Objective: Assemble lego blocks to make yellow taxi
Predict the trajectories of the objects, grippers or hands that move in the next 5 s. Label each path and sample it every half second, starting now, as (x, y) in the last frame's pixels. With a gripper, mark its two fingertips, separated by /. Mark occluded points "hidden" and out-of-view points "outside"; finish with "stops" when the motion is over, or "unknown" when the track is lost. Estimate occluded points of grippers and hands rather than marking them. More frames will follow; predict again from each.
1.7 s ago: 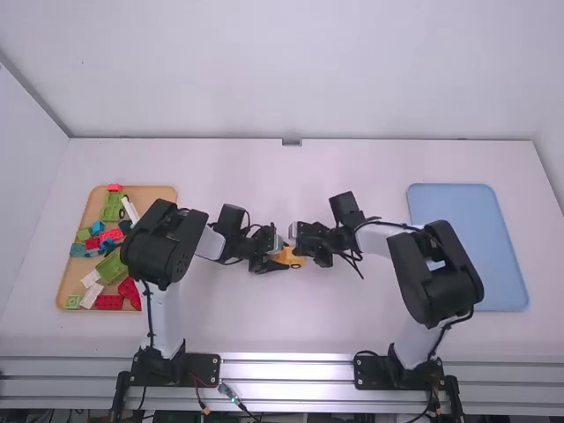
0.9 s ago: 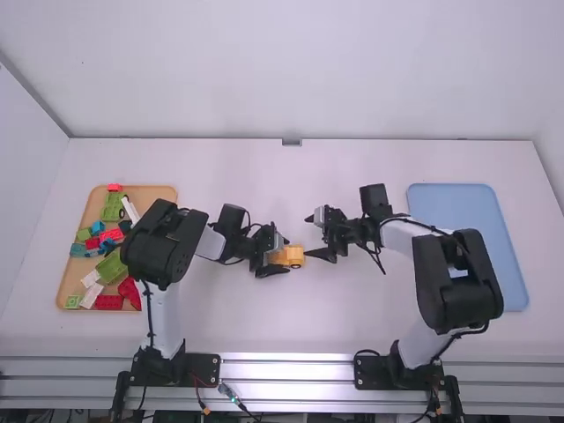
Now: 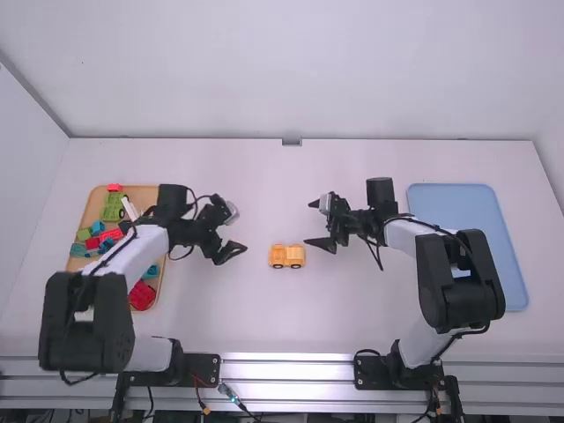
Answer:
small yellow lego block: hidden hidden hidden (151, 249) (151, 249) (150, 248) (149, 248) hidden (247, 255) stops
robot's left gripper: (235, 224)/(248, 251) (163, 222)/(197, 223) (129, 241)/(159, 235) (141, 244)/(159, 243) (146, 247)/(162, 247) (150, 248)/(160, 247) (148, 236)/(158, 235) (227, 230)/(232, 237) (246, 250)/(246, 260) (250, 251)/(250, 260) (249, 236)/(250, 269)
robot's right gripper: (305, 241)/(309, 207) (302, 220)/(311, 186) (302, 214)/(313, 182) (305, 212)/(316, 181) (305, 211)/(317, 181) (305, 211)/(317, 181) (305, 212)/(317, 182) (307, 211)/(318, 182) (317, 212)/(326, 182) (317, 215)/(325, 186) (317, 219)/(325, 190)

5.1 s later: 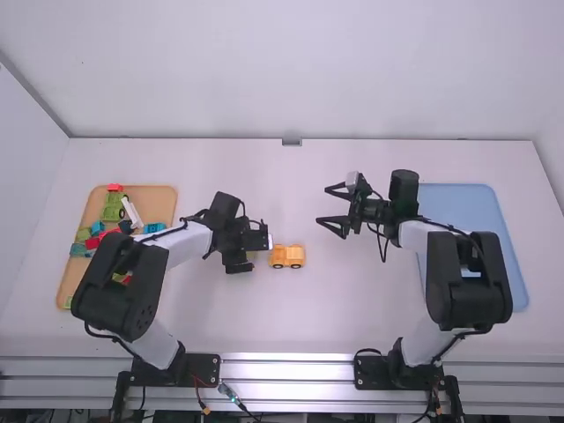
robot's left gripper: (250, 233)/(252, 266) (249, 227)/(251, 260) (254, 238)/(254, 263) (247, 238)/(249, 261) (249, 240)/(250, 254) (250, 246)/(250, 256) (251, 245)/(252, 257) (253, 234)/(254, 256) (258, 240)/(259, 257) (254, 242)/(255, 257) (254, 245)/(255, 253)
robot's right gripper: (317, 219)/(325, 190) (317, 219)/(325, 191) (317, 220)/(325, 192) (316, 220)/(324, 192) (310, 224)/(316, 195) (310, 225)/(316, 195) (310, 232)/(317, 205) (301, 249)/(307, 218) stops

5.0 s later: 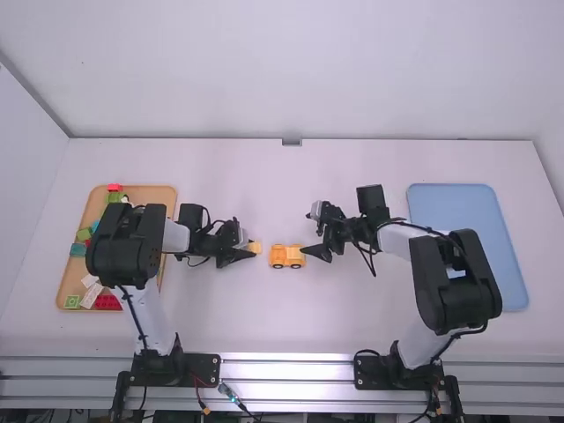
small yellow lego block: (253, 248) (263, 249) (272, 250) (278, 251) stops
robot's left gripper: (254, 245)/(255, 253) (255, 244)/(256, 253) (275, 248)/(275, 258) (278, 247)/(278, 256) (279, 245)/(279, 254) (279, 247)/(279, 256) (279, 252)/(279, 261) (283, 252)/(282, 262) (283, 251)/(283, 261) (283, 246)/(283, 255) (280, 247)/(281, 256)
robot's right gripper: (301, 249)/(306, 217) (299, 259)/(303, 226) (294, 267)/(299, 233) (290, 269)/(294, 237) (285, 270)/(288, 238) (286, 263)/(287, 246) (286, 267)/(287, 249) stops

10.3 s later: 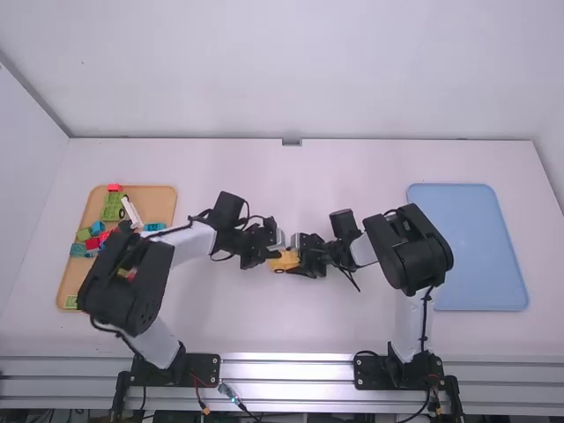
robot's left gripper: (280, 256)/(280, 256) (254, 199)/(273, 230) (225, 188)/(256, 208) (215, 188)/(249, 201) (197, 186)/(233, 196) (182, 184)/(219, 193) (145, 201)/(183, 201) (118, 230)/(154, 216) (124, 232)/(156, 215) (117, 244)/(146, 222) (125, 243)/(142, 229)
robot's right gripper: (287, 270)/(287, 251) (287, 265)/(289, 246) (288, 268)/(290, 245) (300, 273)/(306, 242) (322, 246)/(334, 212) (332, 235)/(347, 202) (330, 228)/(345, 195) stops

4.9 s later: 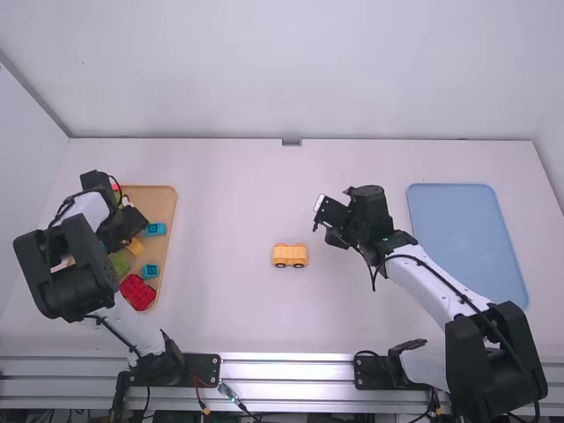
long yellow lego block: (132, 244) (133, 245) (134, 246) (134, 245) (134, 245) (153, 245) (200, 244) (247, 243) (252, 255) stops
robot's left gripper: (124, 244)/(143, 229) (126, 242)/(141, 230) (125, 247)/(139, 235) (128, 251)/(141, 240) (132, 246)/(137, 242) (126, 228)/(133, 223) (200, 217)/(207, 220) (242, 242)/(244, 250) (248, 247)/(248, 256) (246, 249)/(245, 263) (249, 236)/(249, 269)

